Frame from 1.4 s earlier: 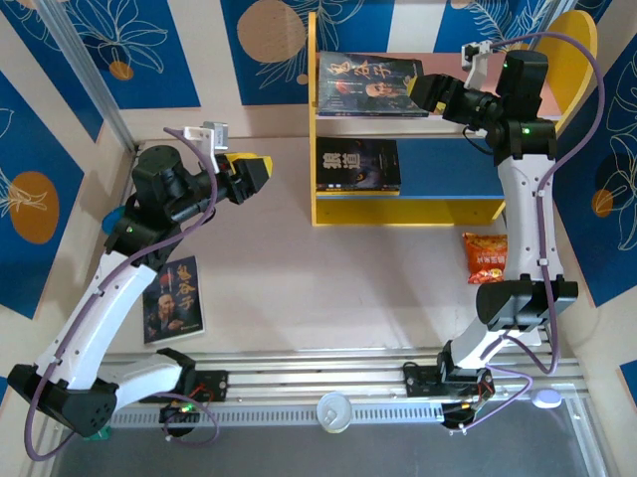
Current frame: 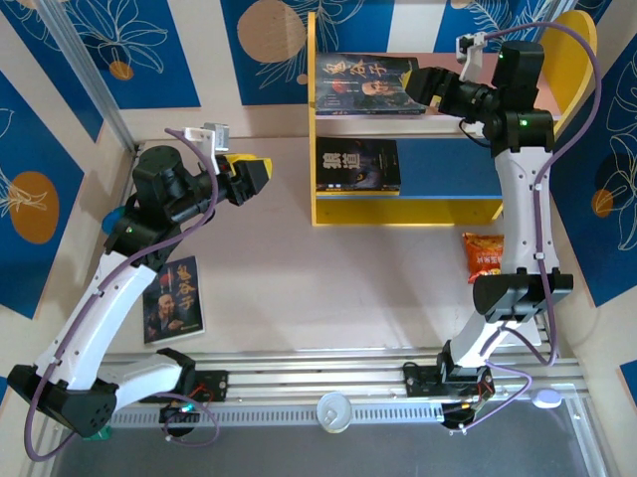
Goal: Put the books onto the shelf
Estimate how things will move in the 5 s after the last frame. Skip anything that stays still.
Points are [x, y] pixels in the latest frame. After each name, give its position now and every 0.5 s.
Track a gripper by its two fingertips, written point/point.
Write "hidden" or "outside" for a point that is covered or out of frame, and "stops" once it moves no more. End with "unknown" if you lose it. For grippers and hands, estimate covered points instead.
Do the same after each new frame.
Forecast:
robot's left gripper: [257, 158]/[271, 162] [257, 159]/[270, 162] [256, 158]/[270, 162] [255, 158]/[269, 162] [249, 164]/[265, 167] [236, 169]/[254, 171] [227, 172]/[246, 174] [202, 187]/[223, 185] [189, 213]/[210, 208] [182, 240]/[201, 231] [179, 263]/[197, 252]
robot's right gripper: [403, 80]/[422, 86] [401, 77]/[420, 83] [400, 76]/[419, 82] [401, 73]/[420, 79] [400, 73]/[420, 79] [400, 73]/[421, 80] [400, 73]/[421, 79] [406, 70]/[428, 77] [408, 70]/[431, 76] [410, 80]/[433, 86] [418, 103]/[444, 107]

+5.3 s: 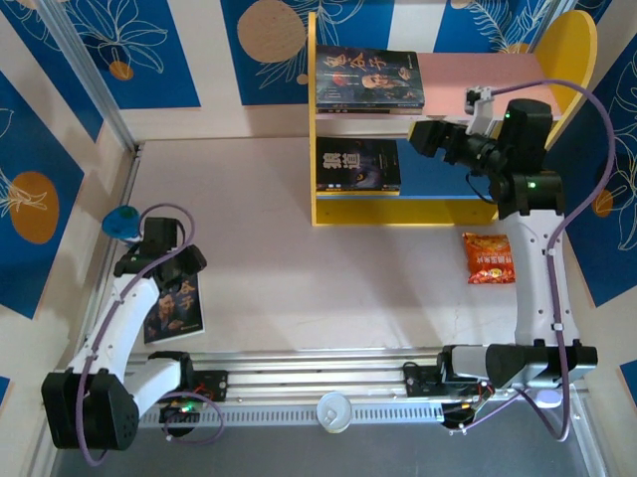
dark book with portrait cover: [172, 300] [172, 300] [173, 300] [193, 292] [237, 273] [259, 262] stops
robot's left gripper: [179, 272]/[196, 261] [183, 288]/[200, 278] [190, 296]/[206, 286] [207, 284]/[221, 274] [253, 264]/[267, 256] [277, 254]/[291, 247] [247, 248]/[262, 241] [218, 271]/[234, 263] [218, 280]/[234, 272] [221, 281]/[236, 272] [224, 283]/[239, 275]
robot's right gripper: [411, 128]/[436, 131] [365, 180]/[389, 180] [346, 202]/[369, 202] [341, 205]/[364, 206] [336, 212]/[359, 212] [331, 221]/[354, 220] [309, 241]/[332, 238] [285, 256]/[306, 252] [277, 257]/[296, 252] [271, 260]/[288, 255] [272, 263]/[285, 259]

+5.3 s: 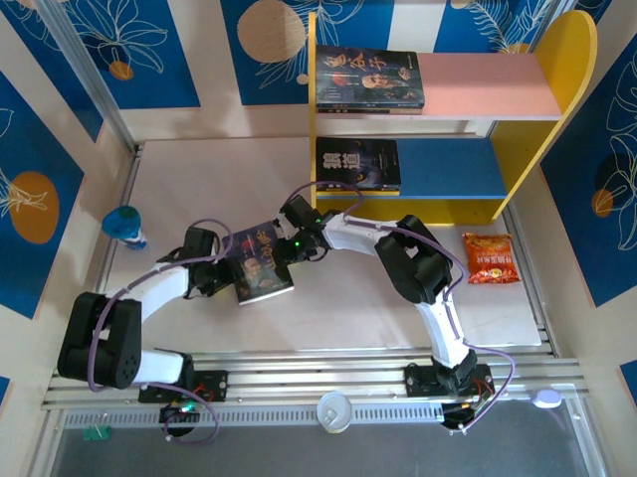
dark book with portrait cover: [259, 262] [252, 268] [251, 267] [252, 266] [253, 264] [246, 254] [230, 212] [220, 150] [240, 96] [277, 54] [337, 51]
robot's left gripper: [224, 284]/[239, 275] [226, 283]/[241, 274] [227, 277]/[241, 269] [231, 273]/[239, 268] [233, 269]/[236, 267] [230, 257]/[233, 255] [214, 220]/[217, 219] [198, 163]/[201, 162] [201, 97]/[203, 97] [252, 67]/[254, 69] [311, 70]/[314, 71]
robot's right gripper: [277, 262]/[284, 260] [271, 267]/[275, 266] [270, 268]/[275, 267] [267, 269]/[276, 267] [267, 268]/[278, 265] [286, 261]/[298, 259] [290, 240]/[304, 238] [300, 221]/[315, 216] [321, 185]/[335, 182] [330, 137]/[340, 129] [334, 123]/[342, 116]

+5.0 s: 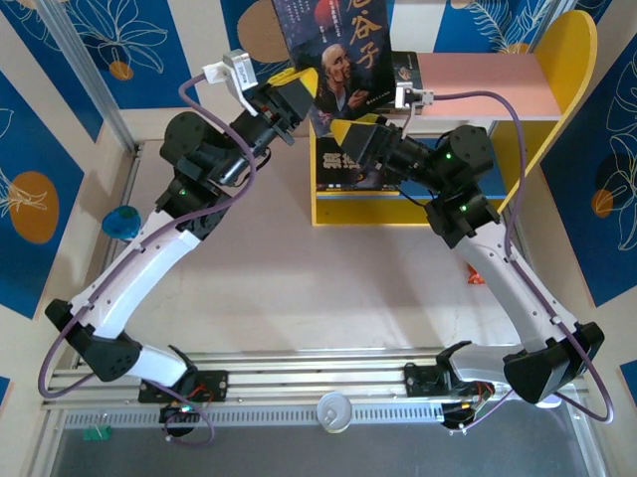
dark book with portrait cover: [336, 52] [344, 48] [349, 49] [352, 51] [359, 59] [374, 67] [388, 74] [383, 89] [366, 111] [357, 124] [349, 133]
robot's left gripper: [309, 70]/[312, 71] [318, 68]/[321, 69] [323, 72]/[325, 73] [322, 71]/[325, 72] [314, 93]/[329, 95] [278, 106]/[298, 109] [283, 104]/[304, 108] [301, 116]/[314, 118] [305, 114]/[314, 116] [306, 110]/[313, 113] [311, 117]/[313, 118]
robot's right gripper: [334, 123]/[342, 116] [344, 114]/[351, 111] [358, 104]/[361, 102] [367, 102]/[367, 101] [386, 102]/[387, 102] [433, 90]/[435, 91] [424, 113]/[426, 114] [413, 131]/[414, 130] [398, 148]/[399, 147] [393, 158]/[394, 157] [388, 163]/[388, 162]

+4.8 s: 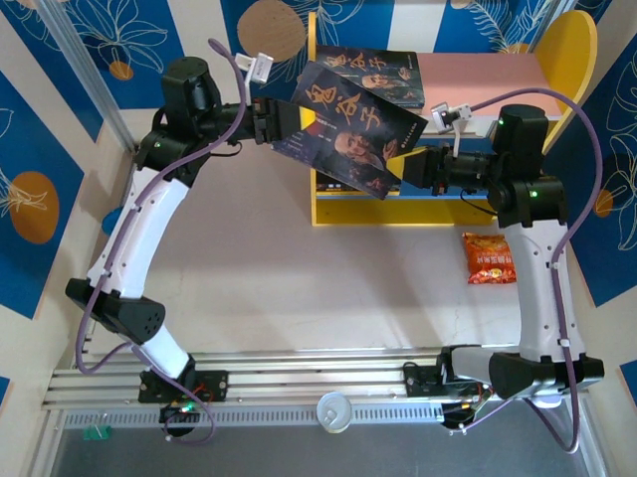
dark book with portrait cover: [350, 130] [346, 138] [336, 134] [327, 128] [322, 123] [338, 103] [389, 62] [384, 64] [380, 63] [374, 69] [373, 74]
robot's left gripper: [309, 114]/[313, 115] [309, 122]/[310, 123] [300, 125]/[302, 126] [285, 122]/[287, 123] [284, 121]/[285, 122] [274, 121]/[278, 121] [244, 139]/[252, 139] [239, 148]/[249, 148] stops
robot's right gripper: [389, 163]/[389, 161] [386, 161]/[388, 159] [382, 160]/[390, 156] [374, 159]/[386, 157] [357, 149]/[360, 148] [376, 128]/[378, 127] [423, 90]/[425, 90] [419, 87]/[421, 88] [409, 84]/[410, 85] [403, 83]/[411, 86] [402, 81]/[417, 85]

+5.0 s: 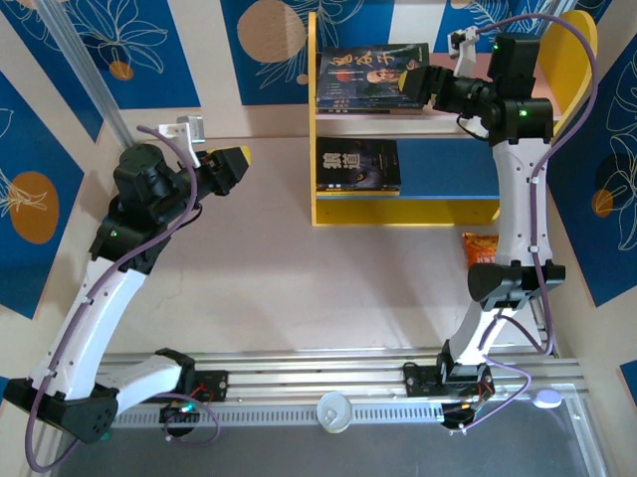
robot's right gripper: [401, 81]/[417, 85] [405, 81]/[424, 86] [404, 85]/[423, 90] [403, 86]/[421, 90] [405, 84]/[426, 89] [411, 84]/[432, 89] [411, 82]/[430, 84] [411, 83]/[430, 85] [407, 82]/[425, 84] [405, 78]/[423, 80] [404, 76]/[422, 78]

